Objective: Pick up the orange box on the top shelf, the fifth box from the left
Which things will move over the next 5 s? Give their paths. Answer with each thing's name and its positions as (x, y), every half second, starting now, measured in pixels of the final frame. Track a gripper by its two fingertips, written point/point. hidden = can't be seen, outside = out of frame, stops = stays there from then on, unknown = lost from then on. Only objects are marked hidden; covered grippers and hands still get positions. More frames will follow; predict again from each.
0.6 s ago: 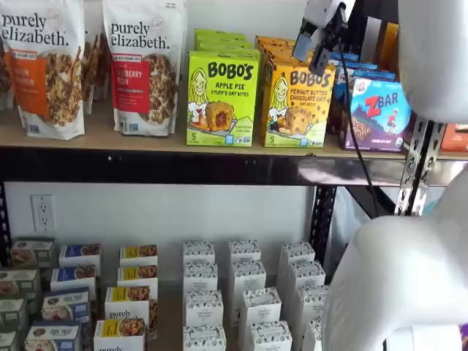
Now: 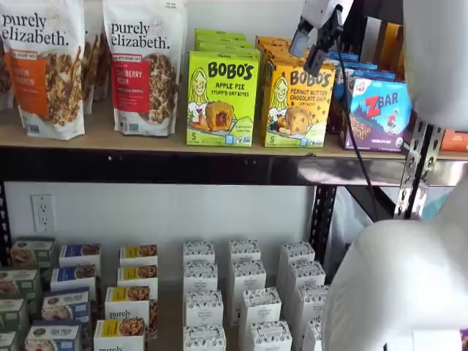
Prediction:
white robot gripper with black fingers: (295, 55)/(310, 73) (296, 51)/(310, 70) (298, 47)/(311, 67) (301, 46)/(314, 66) (303, 48)/(315, 68) (302, 54)/(314, 76) (303, 63)/(315, 87) (303, 69)/(314, 93) (302, 72)/(312, 96) (301, 75)/(311, 99) (303, 83)/(309, 100)

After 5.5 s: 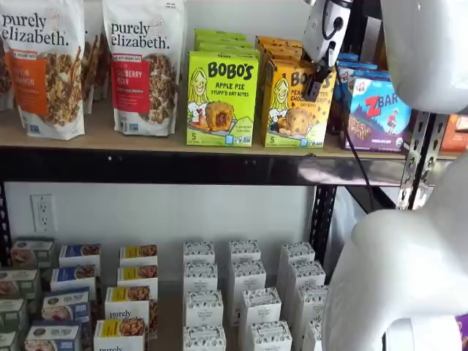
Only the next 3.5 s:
orange Bobo's peanut butter chocolate chip box: (298, 104) (298, 104) (299, 103) (299, 103) (300, 98) (305, 89) (319, 88) (335, 96)
white robot gripper with black fingers: (303, 83)/(309, 100) (303, 83)/(309, 100) (303, 85)/(308, 99) (304, 86)/(308, 98) (306, 82)/(310, 93) (310, 72)/(315, 83) (324, 70)/(330, 81) (342, 75)/(348, 86)

